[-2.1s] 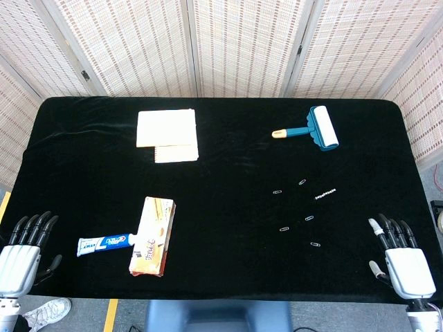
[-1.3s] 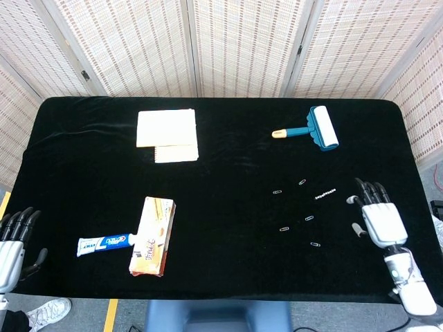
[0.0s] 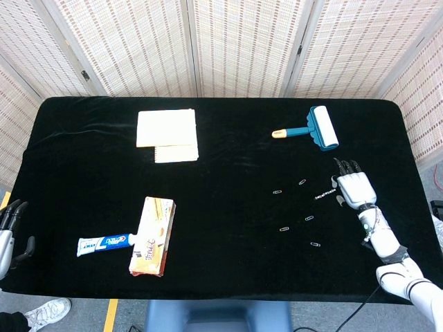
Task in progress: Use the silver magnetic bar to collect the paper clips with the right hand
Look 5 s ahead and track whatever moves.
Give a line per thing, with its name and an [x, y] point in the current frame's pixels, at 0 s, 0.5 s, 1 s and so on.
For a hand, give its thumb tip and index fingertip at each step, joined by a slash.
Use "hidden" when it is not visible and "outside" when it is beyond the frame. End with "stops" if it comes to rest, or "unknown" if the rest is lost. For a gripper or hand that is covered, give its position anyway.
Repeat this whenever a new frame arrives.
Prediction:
silver magnetic bar: [325, 194] [325, 194] [325, 194] [325, 194] [325, 191] [326, 185] [323, 180] [315, 179] [314, 181] [307, 180] [296, 188]
paper clip: [302, 182] [302, 182] [302, 182] [302, 182] [302, 182] [302, 182] [302, 182] [302, 182] [302, 182] [296, 180] [285, 189]
left robot hand: [32, 237]/[27, 203] [30, 237]/[26, 202] [28, 237]/[24, 202] [27, 237]/[21, 203] [25, 237]/[19, 203] [25, 237]/[19, 203] [23, 238]/[17, 203] [19, 239]/[13, 203] [19, 239]/[12, 203] [20, 239]/[13, 203] [15, 239]/[7, 204]
right robot hand: [338, 197]/[334, 186] [334, 196]/[332, 186] [333, 195]/[330, 187] [332, 194]/[330, 190] [332, 193]/[331, 189] [333, 189]/[332, 184] [330, 183]/[330, 179] [323, 182]/[322, 178] [322, 184]/[320, 180] [316, 183]/[315, 179] [305, 191]/[303, 186]

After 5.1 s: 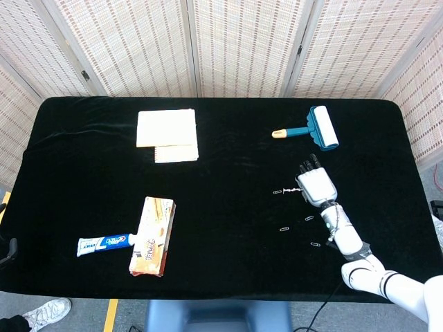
silver magnetic bar: [294, 190] [287, 190] [297, 193] [317, 202] [319, 216] [318, 217] [307, 218] [295, 223] [292, 227] [295, 222] [299, 208]
paper clip: [283, 191] [276, 190] [285, 193] [305, 201] [307, 215] [305, 216] [295, 218] [282, 223] [280, 227] [283, 222] [287, 207]
paper clip: [277, 192] [276, 191] [285, 194] [305, 202] [307, 216] [305, 217] [295, 219] [282, 224] [280, 228] [283, 223] [287, 207]
paper clip: [309, 218] [309, 218] [309, 218] [309, 218] [309, 218] [306, 217] [296, 219] [284, 224] [281, 227] [285, 222] [288, 207]
paper clip: [284, 229] [284, 229] [284, 229] [284, 229] [284, 229] [284, 229] [284, 229] [284, 229] [285, 229] [288, 225] [291, 210]
left robot hand: [14, 239]/[6, 204] [10, 239]/[1, 205] [13, 240]/[5, 205] [19, 241]/[12, 205] [22, 241]/[15, 205] [22, 241]/[15, 205] [20, 241]/[13, 206] [17, 242]/[9, 206] stops
right robot hand: [303, 192]/[301, 187] [296, 192]/[293, 187] [305, 196]/[303, 192] [326, 205]/[325, 201] [328, 219]/[327, 214] [327, 220]/[325, 215] [316, 221]/[315, 217] [304, 226]/[302, 221] [302, 229]/[299, 225] [305, 225]/[303, 220] [308, 212]/[307, 206]

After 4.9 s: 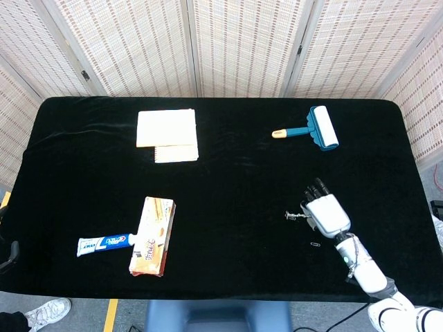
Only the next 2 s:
silver magnetic bar: [299, 215] [295, 194] [287, 189] [291, 188] [295, 189]
paper clip: [287, 214] [282, 193] [275, 188] [279, 187] [283, 191]
paper clip: [287, 215] [282, 194] [275, 189] [279, 188] [283, 192]
paper clip: [288, 215] [284, 194] [276, 189] [280, 188] [284, 193]
paper clip: [291, 218] [286, 197] [278, 192] [281, 192] [282, 195]
right robot hand: [309, 219]/[307, 214] [303, 199]/[302, 193] [295, 193]/[293, 188] [299, 193]/[294, 180] [302, 198]/[288, 162]

